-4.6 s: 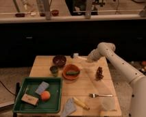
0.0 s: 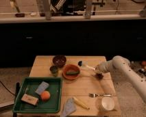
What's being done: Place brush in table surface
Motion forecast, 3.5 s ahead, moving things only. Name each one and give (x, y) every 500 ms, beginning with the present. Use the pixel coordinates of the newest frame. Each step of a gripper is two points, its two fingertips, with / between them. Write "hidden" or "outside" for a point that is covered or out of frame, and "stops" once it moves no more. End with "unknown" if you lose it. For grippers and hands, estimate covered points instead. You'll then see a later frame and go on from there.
white brush with black bristles: (87, 66) (87, 68) (86, 71) (85, 75) (85, 78) (84, 82) (84, 84) (84, 85)
robot's right gripper: (94, 71)/(94, 70) (94, 72)/(94, 71) (94, 75)/(94, 74) (93, 80)/(93, 79) (93, 83)/(92, 82) (93, 83)/(92, 82) (95, 87)/(90, 79) (96, 89)/(89, 77)

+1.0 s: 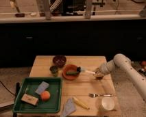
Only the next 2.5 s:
white brush with black bristles: (86, 71) (85, 75) (85, 78) (84, 82) (84, 84) (84, 85)
robot's right gripper: (94, 75)/(94, 74) (93, 80)/(93, 79) (93, 83)/(92, 82) (93, 83)/(92, 82) (95, 87)/(90, 79) (96, 89)/(89, 77)

